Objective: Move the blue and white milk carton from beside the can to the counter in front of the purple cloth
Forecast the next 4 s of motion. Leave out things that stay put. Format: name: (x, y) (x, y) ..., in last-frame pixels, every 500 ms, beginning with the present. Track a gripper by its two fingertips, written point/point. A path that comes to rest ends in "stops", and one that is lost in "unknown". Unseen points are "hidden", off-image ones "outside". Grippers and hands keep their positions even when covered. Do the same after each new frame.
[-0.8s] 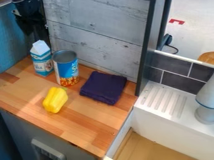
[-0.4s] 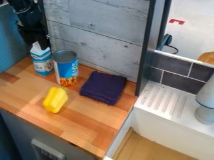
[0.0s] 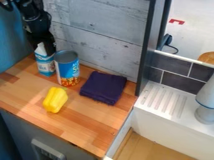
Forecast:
blue and white milk carton: (45, 60) (49, 60) (48, 55) (42, 45) (37, 44) (73, 74) (99, 96) (100, 108) (101, 110)
blue soup can: (67, 68) (68, 69) (69, 70) (71, 71) stops
black robot gripper: (36, 51)/(50, 55) (40, 51)/(54, 56) (39, 46)/(53, 51) (29, 33)/(45, 39) (21, 31)/(38, 38) (61, 62)/(76, 71) (89, 85)/(103, 94) (91, 95)/(104, 106) (91, 97)/(106, 108)

